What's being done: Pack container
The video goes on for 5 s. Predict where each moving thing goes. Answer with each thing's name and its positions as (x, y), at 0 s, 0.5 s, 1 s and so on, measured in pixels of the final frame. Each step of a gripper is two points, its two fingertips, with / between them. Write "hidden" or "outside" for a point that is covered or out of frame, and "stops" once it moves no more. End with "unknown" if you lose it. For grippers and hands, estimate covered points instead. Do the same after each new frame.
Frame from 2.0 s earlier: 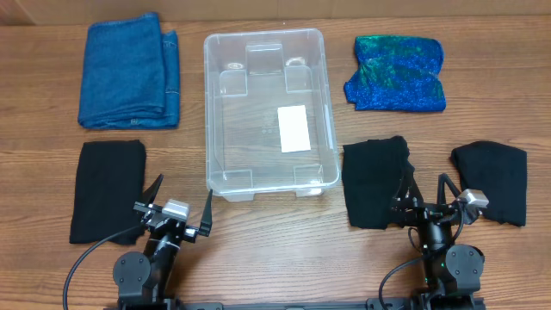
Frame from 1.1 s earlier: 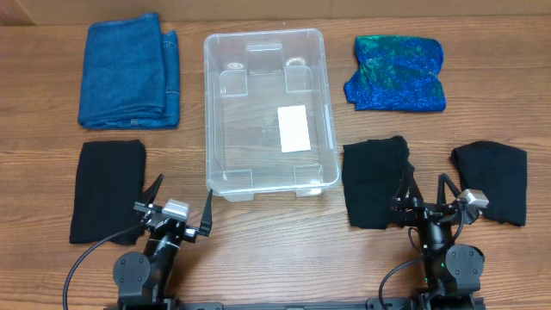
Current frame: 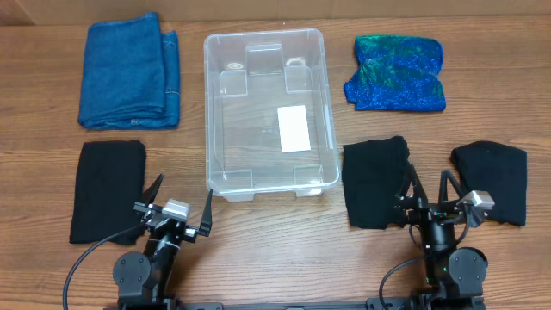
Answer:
blue-green sequin cloth: (397, 73) (397, 73) (397, 73) (397, 73) (397, 73) (397, 73) (397, 73) (397, 73) (393, 74) (389, 74) (386, 73)
robot's right gripper: (411, 167)/(446, 171) (424, 159)/(475, 146) (474, 4)/(519, 4) (443, 27)/(479, 26) (425, 62)/(457, 65) (419, 75)/(448, 79) (411, 75)/(442, 78) (411, 81)/(443, 84) (398, 83)/(421, 98) (406, 78)/(431, 97) (394, 73)/(418, 89)

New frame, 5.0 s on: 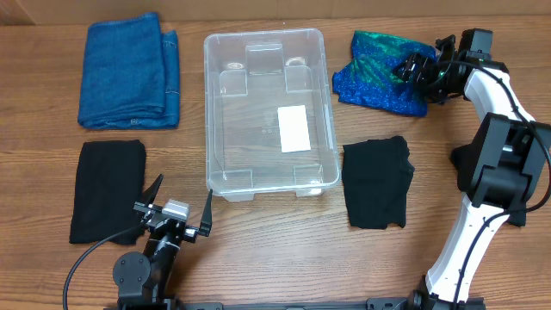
blue-green sequin cloth: (386, 73) (387, 70) (386, 65) (283, 57) (257, 72) (258, 94) (268, 106) stops
robot's right gripper: (394, 73)/(418, 89) (404, 80)/(406, 82) (428, 31)/(428, 31) (289, 41)/(289, 41) (263, 69)/(263, 69) (250, 83)/(266, 81) (294, 80)/(307, 77) (293, 97)/(294, 96) (285, 100)/(286, 100) (282, 112)/(283, 111) (362, 61)/(385, 62)

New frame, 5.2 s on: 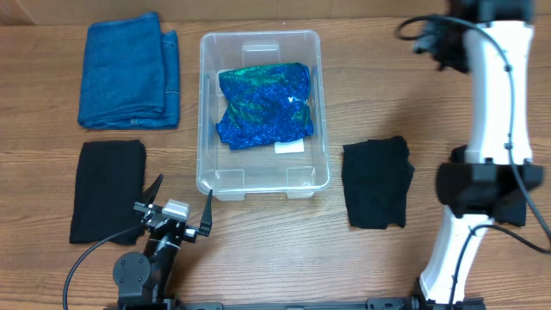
rounded folded black cloth: (492, 182) (492, 182) (484, 156) (477, 130) (473, 115) (467, 115) (463, 115) (463, 115) (460, 110) (451, 92) (394, 62)
robot's right gripper: (421, 53)/(447, 62) (523, 153)/(537, 182) (493, 162)/(494, 170) (502, 72)/(516, 102) (482, 111)/(513, 125) (461, 92)/(472, 118) (481, 110)/(511, 129) (468, 105)/(494, 123) (464, 108)/(479, 121) (474, 74)/(474, 75) (367, 53)/(367, 53)

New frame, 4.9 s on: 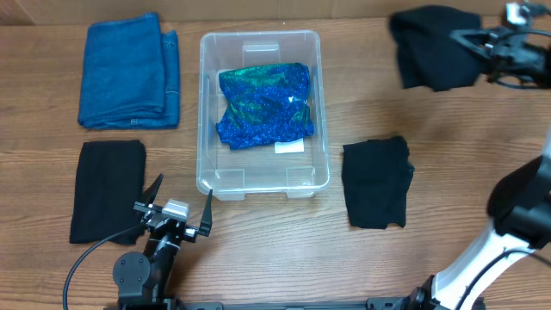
clear plastic container: (263, 114) (263, 114) (263, 114) (263, 114) (263, 114) (263, 114) (263, 114) (263, 114) (257, 124) stops
blue-green sequin cloth: (264, 106) (264, 106) (264, 106) (264, 106) (264, 106) (264, 106) (264, 106) (264, 106) (262, 114) stops
rounded folded black cloth: (437, 47) (277, 101) (262, 123) (257, 142) (254, 152) (252, 152) (250, 152) (250, 152) (243, 162) stops
robot's right gripper: (448, 39)/(448, 40) (270, 88)/(271, 88) (238, 128)/(239, 128) (244, 124)/(284, 132) (283, 132)/(289, 129) (289, 168)/(293, 167) (262, 181)/(266, 180) (269, 156)/(273, 154) (240, 198)/(246, 195) (254, 169)/(260, 166) (257, 153)/(266, 149)

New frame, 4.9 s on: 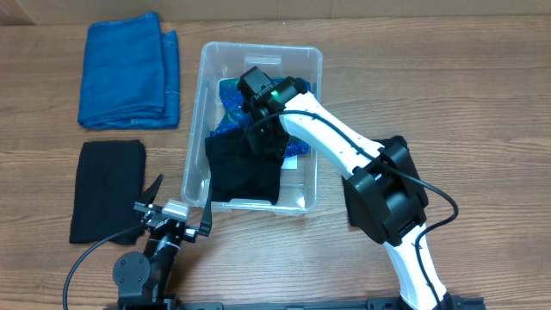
clear plastic container: (255, 128) (255, 128) (255, 128) (252, 126) (251, 119) (254, 112) stops
blue-green sequin cloth: (262, 117) (262, 117) (262, 117) (258, 114) (255, 107) (258, 102) stops
rounded folded black cloth: (244, 165) (244, 165) (244, 165) (243, 163) (243, 157) (245, 150) stops
rectangular folded black cloth: (377, 183) (377, 183) (377, 183) (377, 183) (377, 183) (377, 183) (377, 183) (377, 183) (377, 172) (378, 154) (383, 148)
robot's right gripper: (259, 155)/(267, 151) (284, 109)/(314, 101) (312, 121)/(329, 118) (312, 113)/(315, 113) (312, 90)/(315, 90) (307, 91)/(317, 91) (338, 62)/(359, 66) (400, 136)/(400, 136) (377, 172)/(377, 172) (412, 123)/(413, 126) (425, 123)/(425, 123)

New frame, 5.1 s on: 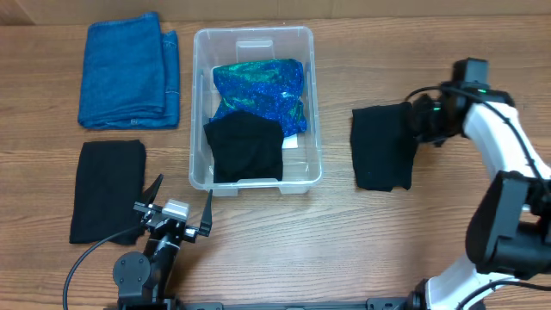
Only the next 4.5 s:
rectangular folded black cloth: (384, 146) (384, 146) (412, 144) (449, 150) (455, 152) (452, 151) (447, 144) (421, 110) (340, 92) (313, 120)
robot's right gripper: (405, 126)/(405, 126) (365, 147)/(366, 148) (405, 138)/(405, 139) (444, 125)/(466, 144) (419, 141)/(458, 152) (426, 146)/(458, 154) (441, 148)/(443, 149) (433, 94)/(435, 94) (327, 93)/(329, 92) (308, 107)/(309, 107)

